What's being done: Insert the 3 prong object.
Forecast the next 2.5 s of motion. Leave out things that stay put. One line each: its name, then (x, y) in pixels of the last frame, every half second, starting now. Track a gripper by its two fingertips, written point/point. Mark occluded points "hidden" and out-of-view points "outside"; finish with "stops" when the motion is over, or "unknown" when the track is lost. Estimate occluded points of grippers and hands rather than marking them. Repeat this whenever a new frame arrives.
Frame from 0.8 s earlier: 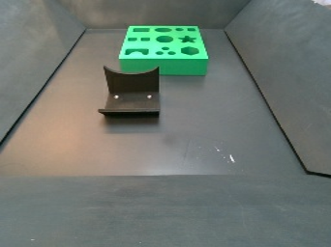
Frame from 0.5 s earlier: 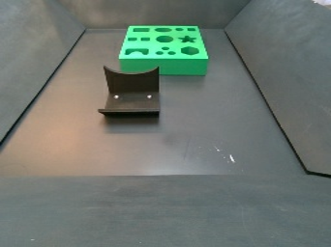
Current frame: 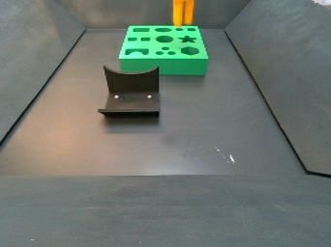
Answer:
orange three-prong peg: (184, 2) (180, 19) (168, 27) (163, 28) (164, 29) (165, 31)
robot gripper: outside (167, 18)/(194, 19) (155, 27)/(183, 28) (151, 26)/(178, 29) (152, 28)/(178, 32) (153, 30)/(179, 36)

